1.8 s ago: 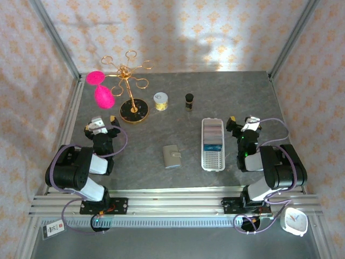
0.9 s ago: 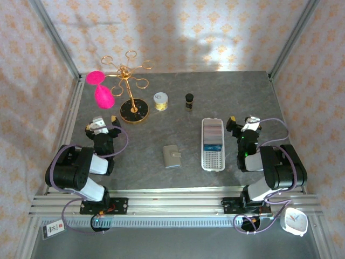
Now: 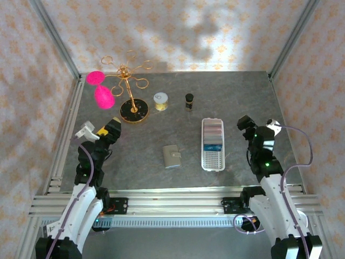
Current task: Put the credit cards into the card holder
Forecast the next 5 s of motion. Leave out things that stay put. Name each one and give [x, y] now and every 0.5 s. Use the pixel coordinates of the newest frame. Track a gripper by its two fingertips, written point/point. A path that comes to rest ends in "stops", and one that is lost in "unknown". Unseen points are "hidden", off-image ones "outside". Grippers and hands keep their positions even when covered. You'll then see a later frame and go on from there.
grey card holder: [172, 156] [172, 156] [172, 156] [172, 156] [173, 157] [175, 158] [177, 158] [177, 156] [170, 148] [168, 144] [166, 144]
robot's left gripper: [106, 126]/[116, 118] [134, 147]/[143, 142] [153, 158]/[161, 155] [157, 159]/[165, 156] [160, 160]/[167, 157] [165, 162]/[171, 159] [171, 162]/[175, 160] [174, 160]/[175, 160] [166, 148]/[166, 148] [165, 148]/[165, 148] [163, 149]/[163, 149]
robot's right gripper: [246, 118]/[260, 131] [207, 123]/[214, 126] [181, 147]/[182, 147] [176, 148]/[176, 148] [178, 151]/[179, 151] [179, 151]/[179, 151] [181, 152]/[181, 152] [178, 151]/[179, 151] [174, 137]/[184, 138] [169, 143]/[181, 143] [168, 144]/[180, 144]

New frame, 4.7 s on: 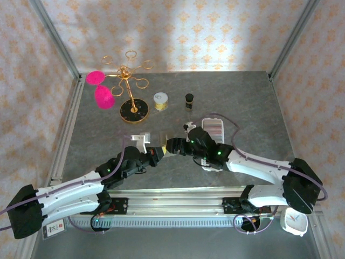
grey card holder: [168, 144] [165, 144] [167, 144] [168, 147] [169, 151] [170, 156] [170, 161] [169, 161] [168, 161] stops
robot's left gripper: [164, 148]/[164, 148] [162, 148]/[162, 148] [162, 148]/[162, 148] [165, 150]/[165, 150] [166, 155]/[166, 155] [161, 162]/[167, 161] [156, 157]/[167, 154] [156, 155]/[170, 153] [156, 157]/[170, 155] [156, 158]/[169, 157] [149, 158]/[161, 156]
robot's right gripper: [167, 144]/[179, 144] [178, 143]/[190, 144] [183, 136]/[194, 137] [180, 143]/[187, 144] [181, 147]/[181, 147] [181, 154]/[181, 154] [181, 154]/[181, 154] [180, 153]/[180, 153] [179, 152]/[180, 152] [180, 152]/[180, 152] [183, 153]/[183, 153]

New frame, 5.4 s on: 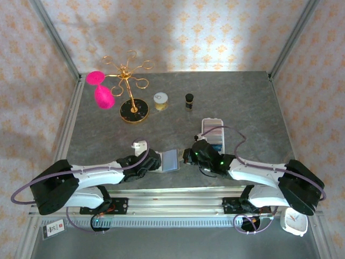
robot's left gripper: [143, 159]/[157, 157] [135, 155]/[147, 150] [149, 148]/[153, 147] [163, 155]/[164, 154] [156, 158]/[157, 158] [155, 159]/[158, 159] [153, 157]/[159, 156] [149, 161]/[152, 161] stops
robot's right gripper: [185, 153]/[185, 153] [185, 153]/[185, 153] [185, 154]/[185, 154] [185, 154]/[185, 154] [188, 156]/[188, 156] [185, 151]/[190, 152] [178, 152]/[181, 152] [172, 160]/[176, 160] [169, 162]/[174, 162] [166, 161]/[173, 162] [160, 160]/[166, 161]

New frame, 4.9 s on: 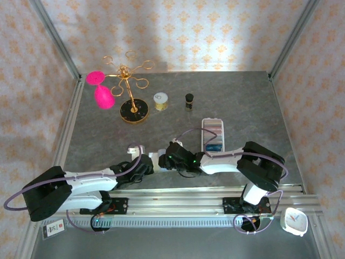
robot's left gripper: [150, 162]/[150, 162] [150, 163]/[150, 163] [147, 165]/[148, 165] [144, 159]/[145, 159] [142, 162]/[146, 160] [142, 165]/[144, 164] [143, 165]/[144, 164] [144, 164]/[144, 163] [144, 163]/[144, 163] stops
robot's right gripper: [161, 161]/[167, 162] [156, 160]/[163, 161] [152, 159]/[158, 161] [154, 161]/[161, 163] [162, 161]/[171, 162] [159, 161]/[169, 162] [152, 162]/[161, 164] [147, 164]/[156, 165] [144, 163]/[153, 164] [143, 161]/[152, 163] [142, 159]/[150, 161]

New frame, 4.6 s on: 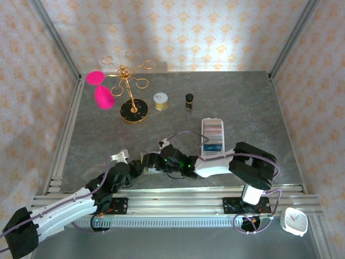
grey card holder: [157, 162] [157, 162] [157, 162] [157, 162] [157, 162] [158, 162] [163, 161] stops
robot's left gripper: [142, 162]/[143, 162] [141, 161]/[144, 160] [136, 156]/[138, 154] [128, 157]/[130, 154] [138, 161]/[139, 160] [151, 156]/[152, 155] [156, 160]/[157, 160] [153, 164]/[154, 164] [153, 165]/[153, 165] [153, 164]/[155, 164] [154, 160]/[158, 159]
robot's right gripper: [143, 160]/[152, 162] [141, 159]/[150, 161] [134, 153]/[142, 156] [141, 148]/[150, 150] [161, 150]/[170, 151] [171, 155]/[178, 156] [179, 155]/[185, 156] [181, 155]/[188, 157] [178, 139]/[188, 139] [186, 144]/[199, 126] [217, 153]/[218, 136]

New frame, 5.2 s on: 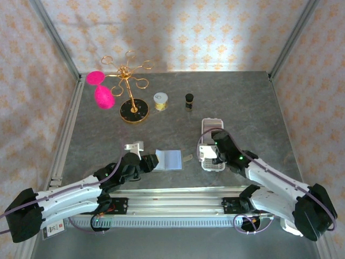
robot's right gripper: [214, 152]/[214, 135] [210, 150]/[209, 134] [210, 147]/[209, 136] [211, 148]/[210, 137] [210, 147]/[209, 136] [210, 145]/[210, 139] [210, 143]/[210, 141] [211, 143]/[211, 141] [212, 143]/[212, 143] [211, 146]/[211, 146] [191, 129]/[191, 129]

